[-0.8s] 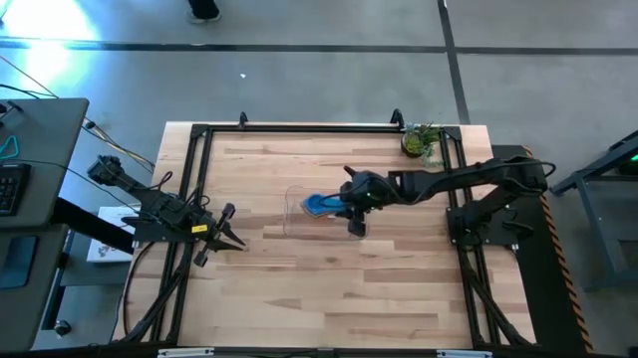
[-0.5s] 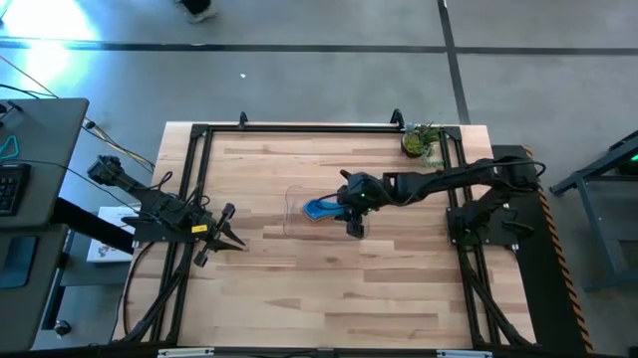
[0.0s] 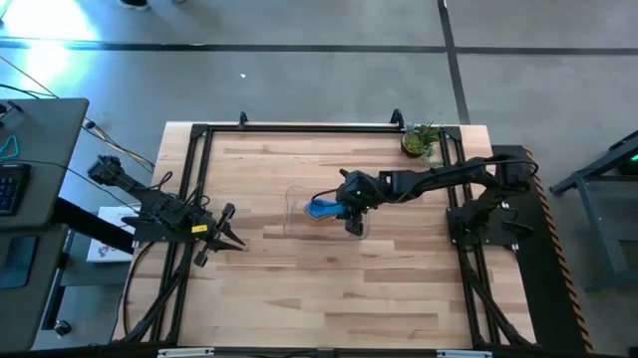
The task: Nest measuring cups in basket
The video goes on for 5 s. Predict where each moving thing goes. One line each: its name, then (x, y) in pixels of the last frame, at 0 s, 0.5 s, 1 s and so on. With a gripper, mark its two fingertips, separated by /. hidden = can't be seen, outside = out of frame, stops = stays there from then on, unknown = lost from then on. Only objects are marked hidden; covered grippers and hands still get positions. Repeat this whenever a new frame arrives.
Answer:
robot's right gripper: (336, 217)/(337, 210) (333, 220)/(334, 213) (333, 220)/(335, 213) (331, 224)/(333, 217) (333, 227)/(334, 219) (334, 228)/(336, 221) (334, 229)/(336, 219) (334, 229)/(336, 219) (334, 230)/(337, 215) (333, 223)/(335, 206) (370, 218)/(370, 200)

